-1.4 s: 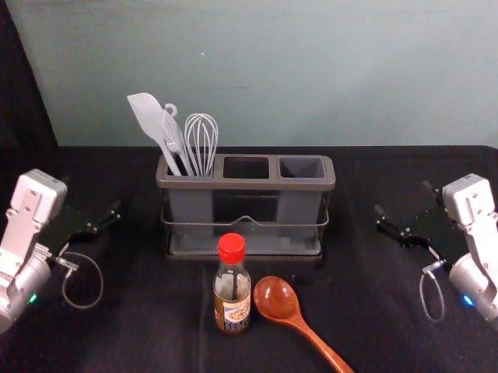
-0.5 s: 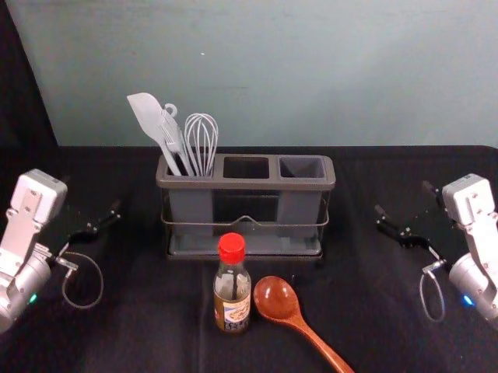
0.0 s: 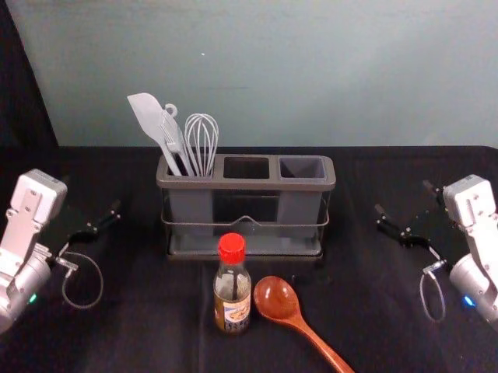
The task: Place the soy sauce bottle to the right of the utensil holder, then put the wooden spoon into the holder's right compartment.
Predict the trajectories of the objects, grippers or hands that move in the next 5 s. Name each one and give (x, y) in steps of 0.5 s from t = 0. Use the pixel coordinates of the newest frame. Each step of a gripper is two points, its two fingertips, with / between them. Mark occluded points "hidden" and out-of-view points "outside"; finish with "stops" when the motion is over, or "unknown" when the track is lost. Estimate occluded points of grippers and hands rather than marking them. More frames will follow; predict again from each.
soy sauce bottle with red cap: (232, 287) (232, 287) (232, 287) (232, 287) (232, 287) (232, 287) (231, 287) (229, 287) (229, 286) (241, 275) (270, 250)
robot's right gripper: (378, 208)/(422, 184) (399, 198)/(448, 175) (391, 235)/(432, 203) (325, 298)/(346, 245) (260, 310)/(276, 254) (233, 283)/(251, 232) (216, 271)/(234, 222) (214, 270)/(232, 222) (217, 259)/(228, 230) (220, 254)/(227, 235) (254, 217)/(263, 197)

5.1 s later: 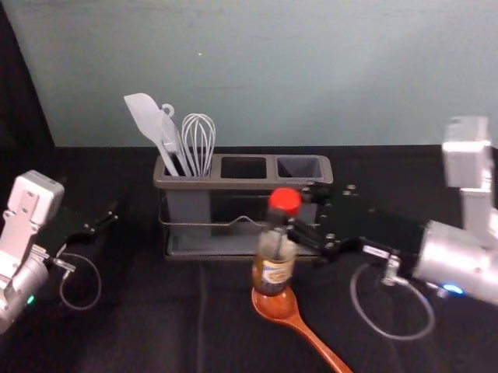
soy sauce bottle with red cap: (276, 245) (335, 228) (395, 211) (373, 191) (362, 195) (352, 199) stops
robot's right gripper: (265, 213)/(275, 193) (359, 205)/(373, 189) (396, 173)/(410, 162) (373, 151)/(388, 143) (353, 154)/(368, 146) (348, 162)/(362, 153) (349, 164)/(363, 155) (349, 165)/(363, 156) (349, 165)/(363, 156) (342, 170)/(369, 152) (339, 173)/(374, 150)

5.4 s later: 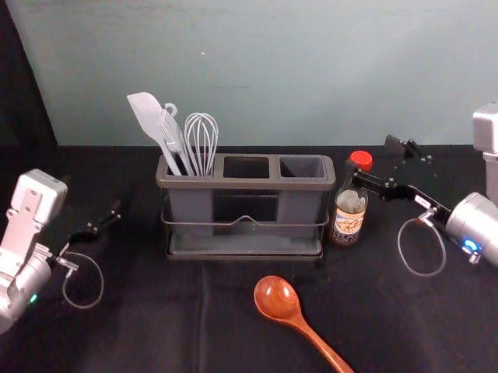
robot's right gripper: (347, 164)/(385, 141) (347, 157)/(385, 133) (337, 192)/(372, 156) (319, 243)/(350, 194) (296, 263)/(328, 212) (292, 267)/(327, 224) (285, 257)/(322, 218) (283, 276)/(321, 241) (284, 308)/(323, 275) (276, 325)/(312, 290) (270, 330)/(306, 296)

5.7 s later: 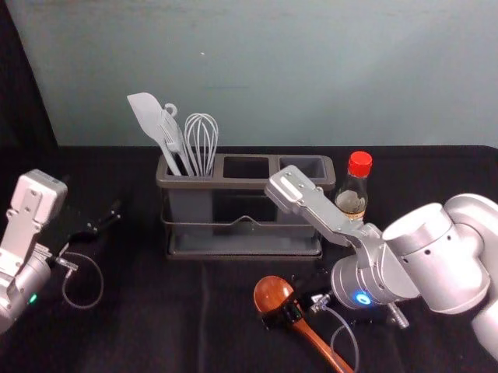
wooden spoon: (298, 321) (296, 321) (295, 321) (294, 321) (296, 321) (297, 320) (300, 319) (300, 319) (299, 314) (295, 292) (290, 264)
robot's right gripper: (262, 320)/(297, 287) (257, 315)/(292, 283) (255, 312)/(288, 280) (250, 312)/(283, 280) (251, 314)/(284, 281) (252, 313)/(284, 282) (254, 311)/(282, 284) (254, 312)/(281, 284) (253, 303)/(282, 275) (247, 274)/(277, 244) (242, 242)/(275, 208)

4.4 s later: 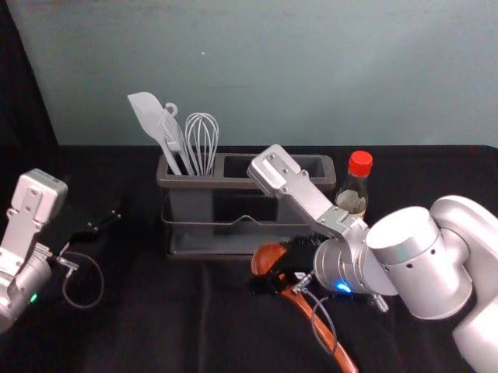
wooden spoon: (296, 297) (289, 270) (291, 237) (295, 198) (300, 135) (290, 85) (284, 82) (288, 98) (294, 111) (304, 124) (314, 137)
robot's right gripper: (249, 280)/(279, 250) (241, 249)/(273, 216) (239, 216)/(274, 181) (241, 174)/(280, 136) (255, 103)/(297, 68) (244, 49)/(287, 17) (238, 51)/(278, 19) (243, 66)/(281, 35) (249, 78)/(287, 46) (266, 91)/(304, 54) (281, 106)/(319, 70)

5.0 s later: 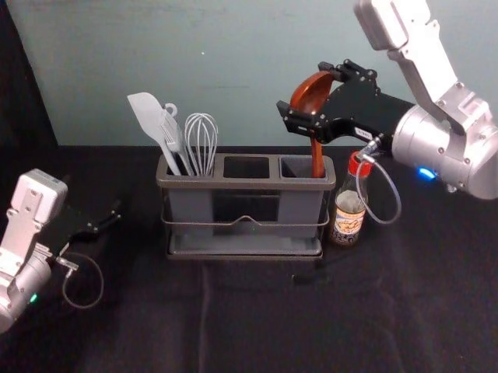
wooden spoon: (315, 138) (312, 145) (306, 157) (305, 168) (304, 175) (301, 176) (291, 173) (288, 173) stops
robot's right gripper: (282, 106)/(320, 70) (286, 109)/(324, 79) (278, 124)/(314, 96) (277, 138)/(312, 111) (278, 145)/(312, 118) (275, 147)/(316, 116) (275, 147)/(317, 115) (286, 134)/(330, 99) (299, 148)/(346, 107) (320, 209)/(367, 168) (328, 240)/(377, 209)

